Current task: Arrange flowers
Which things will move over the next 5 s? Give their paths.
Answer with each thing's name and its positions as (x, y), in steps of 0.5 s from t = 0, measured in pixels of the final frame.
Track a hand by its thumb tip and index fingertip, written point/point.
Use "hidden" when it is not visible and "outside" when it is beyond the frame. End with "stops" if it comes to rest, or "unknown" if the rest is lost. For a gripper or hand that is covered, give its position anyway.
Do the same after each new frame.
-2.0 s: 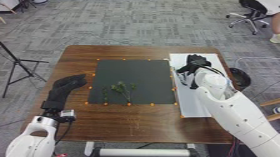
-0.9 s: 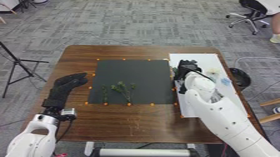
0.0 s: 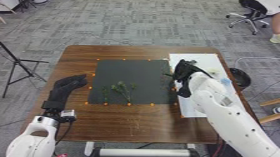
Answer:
dark green forked stem: (169, 75) (155, 80) (147, 89) (150, 91) stops
right robot hand: (172, 77)/(175, 73) (156, 82)/(158, 77) (147, 89)/(149, 85) (150, 89)/(154, 84) (148, 87)/(154, 82) (153, 82)/(158, 85) (156, 84)/(160, 92) (153, 91)/(157, 101) (155, 90)/(161, 98) (184, 74)/(189, 67) (192, 82)/(198, 75)

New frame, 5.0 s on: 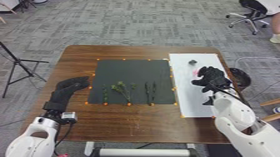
white flower: hidden hidden (198, 83) hidden (132, 72) (123, 77) (107, 85) (91, 93) (91, 96) (95, 97) (94, 96)
left robot hand: (89, 83)/(88, 77) (67, 76)/(65, 69) (61, 82)/(57, 75) (54, 85)/(49, 78) (55, 92)/(50, 85) (57, 93)/(52, 87) (60, 91)/(56, 84) (64, 88)/(59, 81) (66, 86)/(62, 79) (69, 85)/(65, 78) (69, 85)/(65, 78)
right robot hand: (192, 82)/(198, 75) (195, 83)/(201, 77) (196, 87)/(198, 81) (196, 82)/(197, 77) (151, 75)/(150, 70) (123, 77)/(122, 71) (107, 84)/(105, 79) (92, 92)/(89, 87) (91, 95)/(89, 89) (95, 96)/(92, 91) (95, 95)/(91, 89)

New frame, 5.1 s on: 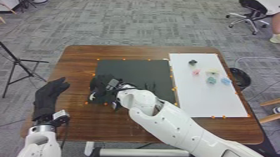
teal flower: (211, 81) (211, 81) (211, 81) (211, 81) (211, 81) (211, 81) (211, 81) (207, 79) (186, 72) hidden (112, 63)
right robot hand: (95, 95)/(91, 89) (93, 92)/(91, 85) (112, 76)/(112, 66) (143, 72)/(143, 61) (180, 75)/(183, 65) (210, 78)/(213, 70) (205, 85)/(207, 77) (205, 82)/(205, 77) (178, 71)/(176, 67) (156, 51)/(151, 46) (121, 61)/(116, 56)

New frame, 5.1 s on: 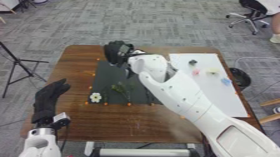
teal flower: (112, 63) (106, 72) (103, 80) (107, 83) (107, 82) hidden hidden hidden (107, 82) stops
right robot hand: (114, 65)/(108, 60) (107, 74)/(102, 69) (102, 81)/(97, 76) (105, 82)/(102, 76) (104, 85)/(102, 77) (102, 85)/(103, 76) (101, 85)/(103, 76) (101, 86)/(105, 76) (103, 86)/(106, 77) (101, 82)/(103, 74) (120, 69)/(122, 60)

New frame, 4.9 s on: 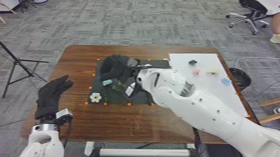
light blue flower: (226, 81) (226, 81) (226, 81) (225, 77) (223, 72) (215, 68) (178, 67) (142, 66) (119, 72) (114, 79) (115, 84)
left robot hand: (73, 82)/(68, 75) (71, 85)/(67, 77) (71, 85)/(66, 78) (70, 86)/(65, 78) (69, 86)/(64, 79) (69, 87)/(63, 79) (70, 86)/(65, 79) (72, 86)/(67, 79) stops
right robot hand: (100, 79)/(101, 71) (199, 31)/(207, 15) (220, 61)/(229, 52) (223, 69)/(230, 62) (222, 70)/(226, 64) (214, 70)/(216, 65) (179, 69)/(179, 64) (143, 68)/(142, 62) (121, 74)/(119, 68) (116, 80)/(114, 74) (117, 84)/(115, 78)

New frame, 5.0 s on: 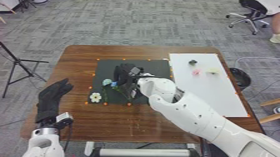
pink flower: (196, 72) (196, 72) (196, 72) (196, 72) (196, 72) (196, 72) (196, 73) (195, 73) (174, 59) (141, 72) (128, 82)
right robot hand: (117, 84)/(115, 78) (119, 84)/(117, 78) (120, 86)/(117, 79) (118, 81)/(115, 71) (154, 58)/(155, 46) (187, 57)/(190, 47) (193, 69)/(194, 62) (195, 74)/(194, 68) (177, 60)/(175, 55) (144, 73)/(141, 67) (130, 82)/(128, 77)

